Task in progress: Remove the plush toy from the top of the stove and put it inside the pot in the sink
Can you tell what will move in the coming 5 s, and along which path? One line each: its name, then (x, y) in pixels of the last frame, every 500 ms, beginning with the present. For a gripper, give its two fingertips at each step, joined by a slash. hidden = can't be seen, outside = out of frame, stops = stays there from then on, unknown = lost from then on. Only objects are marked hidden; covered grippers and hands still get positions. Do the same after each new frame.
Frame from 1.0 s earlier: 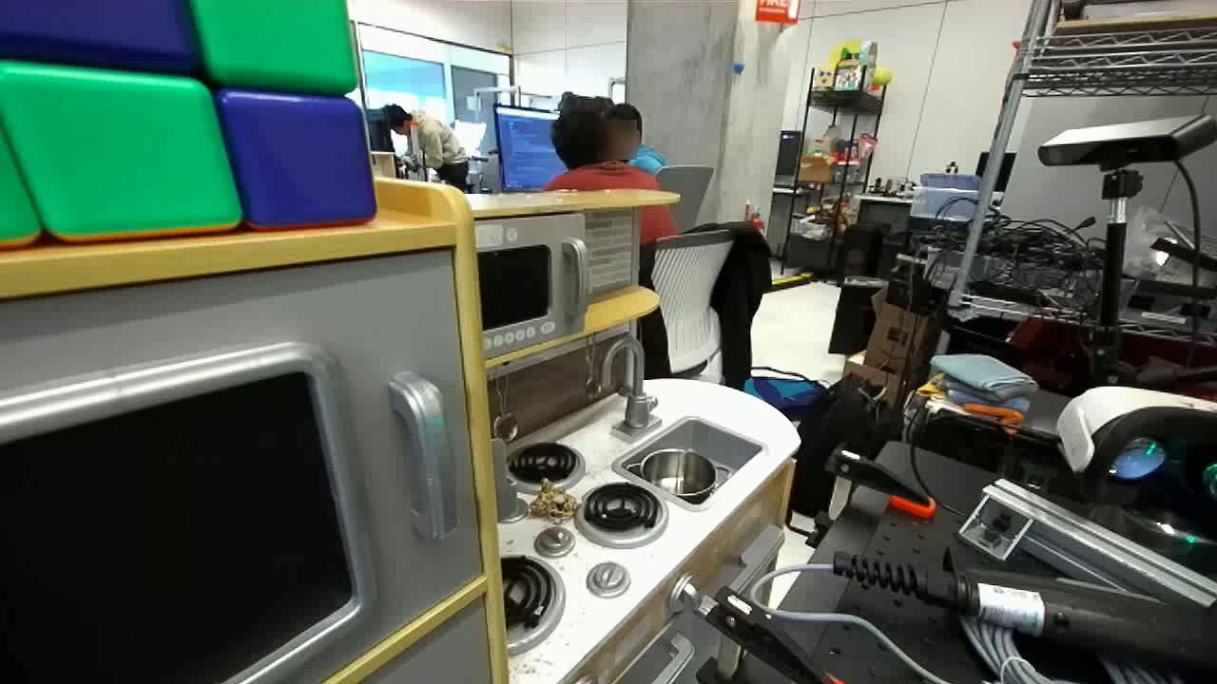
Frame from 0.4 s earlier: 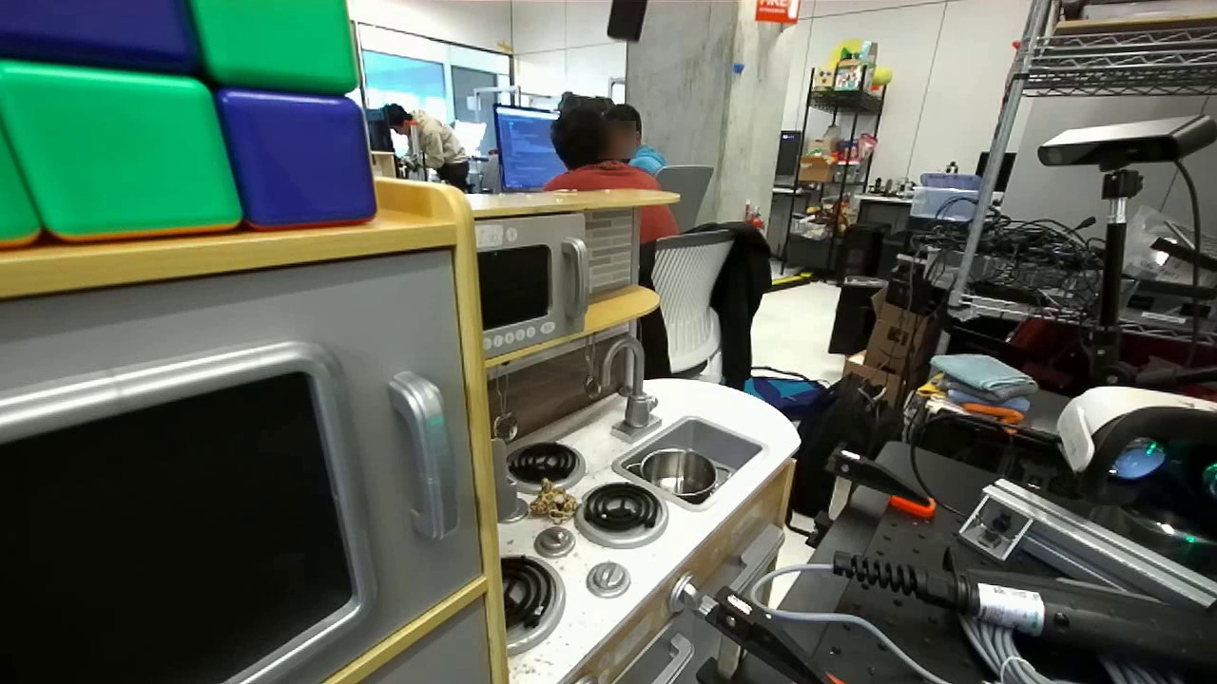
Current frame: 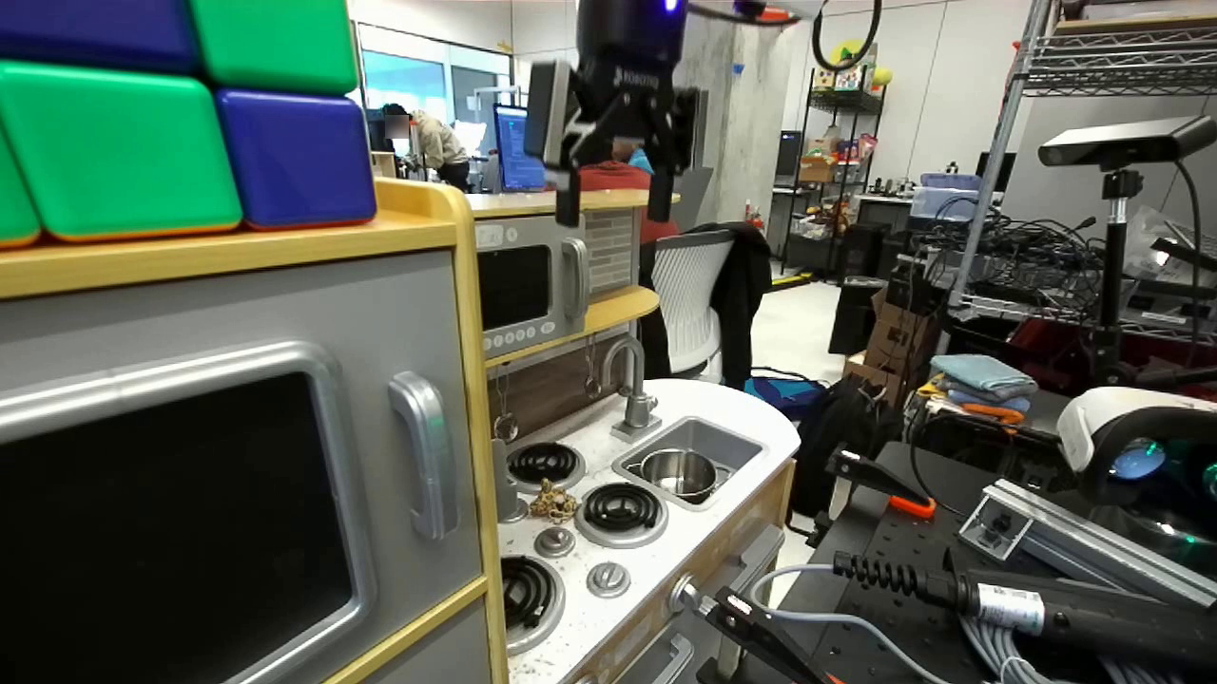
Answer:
small leopard-print plush toy: (553, 503) (553, 503) (553, 503) (553, 503) (553, 503) hidden hidden hidden hidden (572, 477) (664, 462)
gripper: (655, 220)/(573, 224) (660, 319)/(589, 346) (642, 334)/(577, 362) (629, 356)/(561, 379) (610, 427)/(549, 451) (594, 458)/(539, 488) (579, 473)/(523, 500) (582, 482)/(533, 503) (562, 492)/(542, 499) (571, 470)/(554, 474) (665, 448)/(660, 449)

